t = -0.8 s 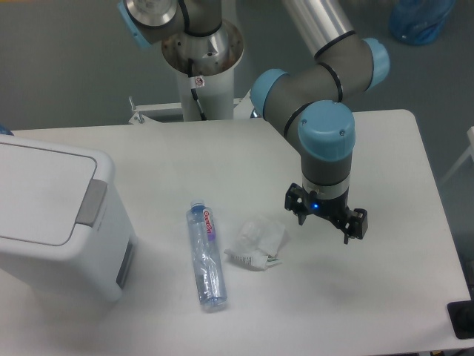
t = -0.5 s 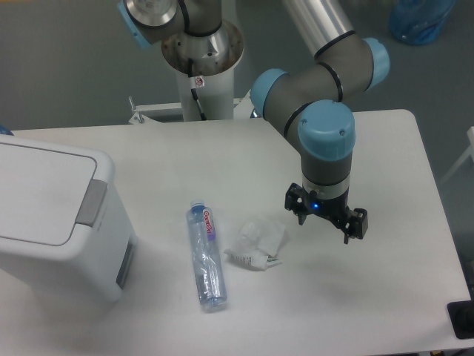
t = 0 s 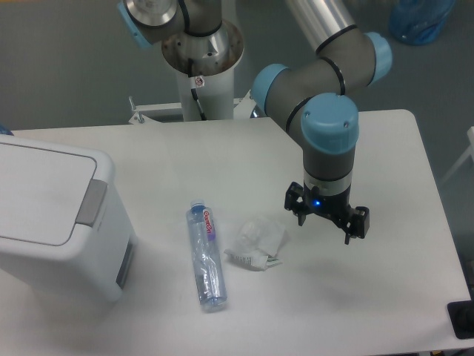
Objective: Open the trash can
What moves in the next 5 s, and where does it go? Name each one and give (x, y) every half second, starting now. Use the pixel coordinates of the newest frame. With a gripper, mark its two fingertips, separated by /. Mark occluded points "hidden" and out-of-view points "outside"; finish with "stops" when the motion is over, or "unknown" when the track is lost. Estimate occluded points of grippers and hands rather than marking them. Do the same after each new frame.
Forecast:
gripper: (348, 237)/(306, 220) (343, 241)/(294, 228) (283, 248)/(228, 234) (192, 239)/(131, 220) (180, 222)/(121, 208) (172, 219)/(112, 209) (162, 219)/(101, 210) (153, 219)/(95, 210) (155, 219)/(98, 211) stops

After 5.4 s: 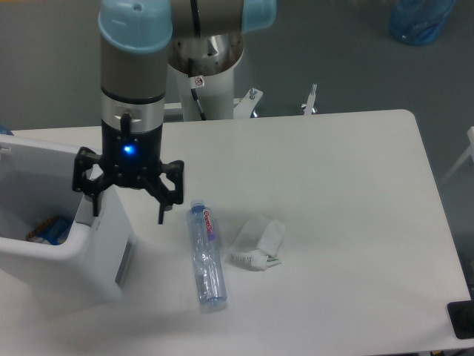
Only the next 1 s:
gripper: (156, 219)/(97, 211) (238, 231)/(186, 223) (316, 245)/(271, 231)

